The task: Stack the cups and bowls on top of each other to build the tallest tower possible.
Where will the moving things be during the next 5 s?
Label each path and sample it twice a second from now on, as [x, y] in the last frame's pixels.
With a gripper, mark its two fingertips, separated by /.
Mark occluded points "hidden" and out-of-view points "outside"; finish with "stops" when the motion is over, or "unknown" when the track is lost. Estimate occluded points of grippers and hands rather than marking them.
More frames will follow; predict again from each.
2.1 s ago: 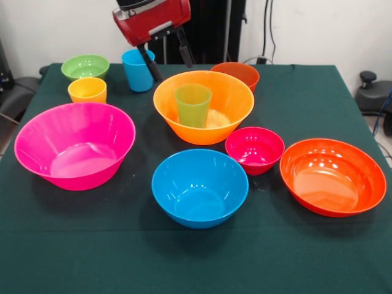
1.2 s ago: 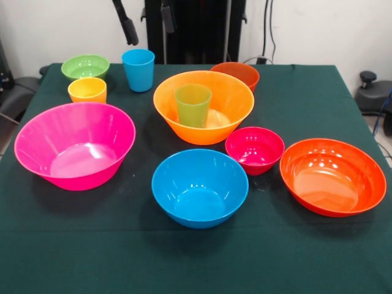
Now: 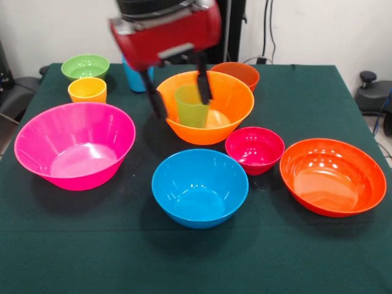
gripper: [203, 103]/[170, 115] [236, 135]/[205, 148] [197, 137]/[165, 149] [165, 119]/[133, 131] [156, 118]/[124, 129] [163, 154]/[133, 165] [173, 168]/[146, 179] [164, 150]/[137, 161] [132, 107]/[101, 118] [122, 96]/[92, 107] [134, 112]/[106, 122]

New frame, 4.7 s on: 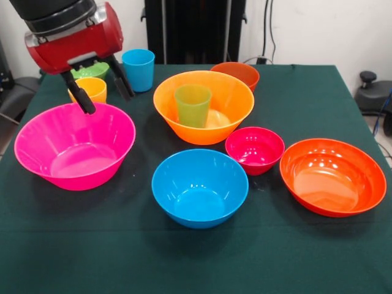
gripper: [126, 100]/[98, 110] [137, 124]/[109, 133] [147, 146]/[120, 155] [165, 163]/[141, 172] [168, 159]/[145, 168] [150, 111]/[124, 121] [128, 95]/[101, 103] [133, 101]/[106, 110] [146, 112]/[122, 121] [156, 130]/[134, 139] [145, 135]/[124, 144]

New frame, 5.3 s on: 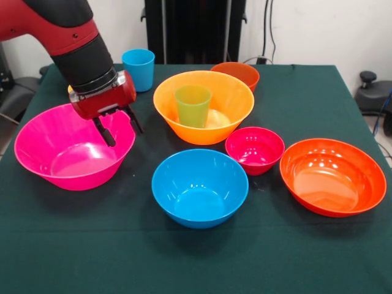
large pink bowl: [75, 146] [75, 146] [98, 136] [99, 136] [92, 137] [91, 138] [88, 141] [82, 145] [80, 147] [81, 148] [83, 149]
gripper: [140, 136]/[120, 144] [144, 138]/[124, 146] [164, 148]/[144, 156] [167, 148]/[147, 157] [162, 147]/[142, 155] [160, 146]/[140, 155] [156, 147]/[141, 153] [148, 147]/[137, 151] [145, 146]/[136, 150] [148, 144]/[135, 149] [154, 142]/[132, 151]

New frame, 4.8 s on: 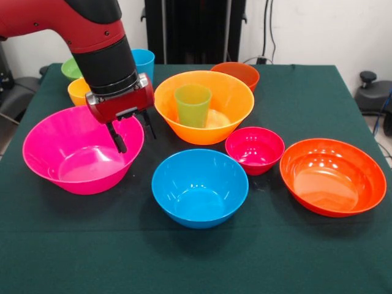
large pink bowl: [83, 149] [83, 149] [90, 150] [91, 150] [91, 149] [97, 146] [109, 147] [120, 145] [118, 146] [103, 150] [90, 158]
gripper: [153, 142]/[131, 151] [158, 143]/[139, 151] [153, 148]/[153, 148] [153, 150]/[151, 151] [163, 148]/[140, 157] [169, 154]/[148, 163] [175, 169]/[154, 178] [179, 171]/[159, 180] [177, 170]/[157, 178] [172, 166]/[152, 174] [157, 144]/[135, 151]

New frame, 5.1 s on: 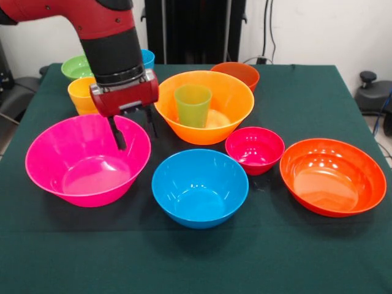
large pink bowl: [88, 159] [88, 159] [90, 158] [107, 147] [108, 150] [93, 155] [87, 157] [87, 157] [87, 157] [87, 157] [92, 154]
gripper: [154, 141]/[131, 148] [151, 140]/[128, 147] [170, 144]/[148, 152] [186, 154]/[165, 163] [184, 156]/[164, 164] [169, 155]/[147, 163] [160, 151]/[138, 159] [155, 148]/[133, 155] [152, 146]/[130, 153] [155, 146]/[132, 154] [165, 154]/[144, 162]

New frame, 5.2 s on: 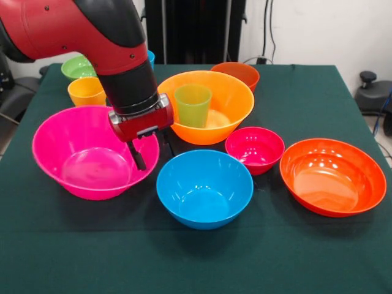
large pink bowl: [96, 152] [110, 153] [112, 153] [103, 153] [96, 153] stops
gripper: [170, 159]/[149, 167] [177, 167]/[160, 174] [175, 168]/[164, 173] [173, 165]/[154, 172] [158, 144]/[135, 152] [124, 108]/[98, 115] [138, 91]/[113, 97] [188, 88]/[165, 96] [200, 98]/[179, 107] [202, 106]/[182, 115] [173, 100]/[152, 108]

